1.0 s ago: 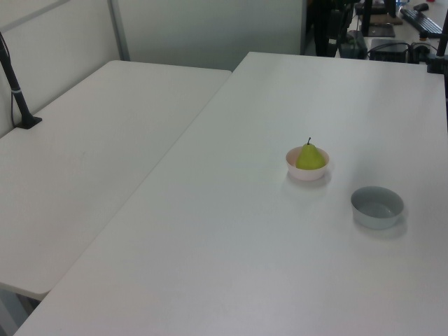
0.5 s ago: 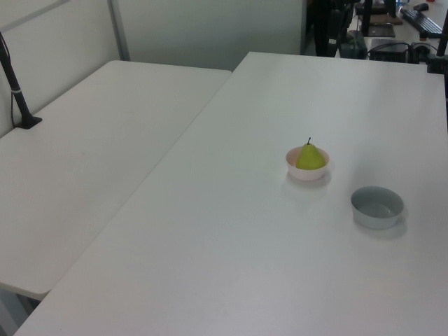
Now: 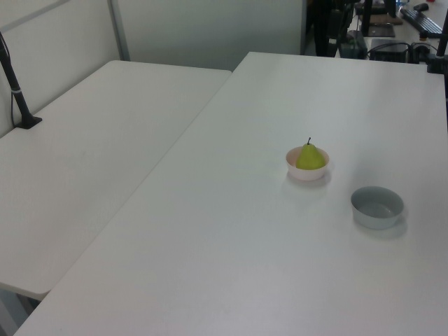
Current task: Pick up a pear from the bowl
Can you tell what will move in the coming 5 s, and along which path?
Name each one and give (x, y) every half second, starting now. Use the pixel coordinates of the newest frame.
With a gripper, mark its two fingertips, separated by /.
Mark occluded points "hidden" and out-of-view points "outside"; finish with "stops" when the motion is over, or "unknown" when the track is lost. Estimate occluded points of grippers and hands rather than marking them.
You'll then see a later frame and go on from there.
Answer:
green pear: (310, 159) (310, 159) (310, 159) (310, 159) (310, 159) (310, 159) (310, 159) (310, 159) (309, 155) (306, 131) (308, 93)
gripper: (341, 44)/(332, 53) (338, 43)/(334, 54) (332, 55)/(334, 68) (321, 92)/(324, 107) (316, 118)/(318, 134) (312, 136)/(313, 152) (309, 145)/(309, 161) (309, 153)/(310, 164) (309, 149)/(309, 160) (306, 125)/(306, 136) (310, 84)/(307, 94)

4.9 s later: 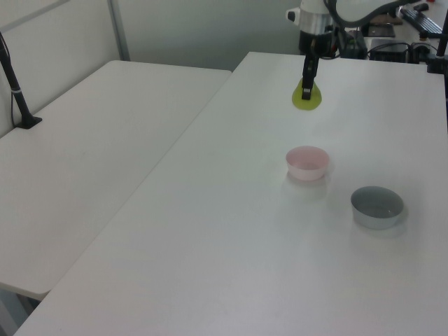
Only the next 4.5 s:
green pear: (307, 95) (315, 86) (320, 89) (318, 99) (315, 107) stops
gripper: (308, 88)/(306, 98) (316, 73)/(314, 82) (322, 84)/(320, 92) (320, 94)/(318, 102) (317, 101)/(314, 109) (317, 100)/(314, 109) (321, 79)/(315, 91) (340, 46)/(331, 58) (346, 38)/(335, 49) (340, 40)/(334, 52)

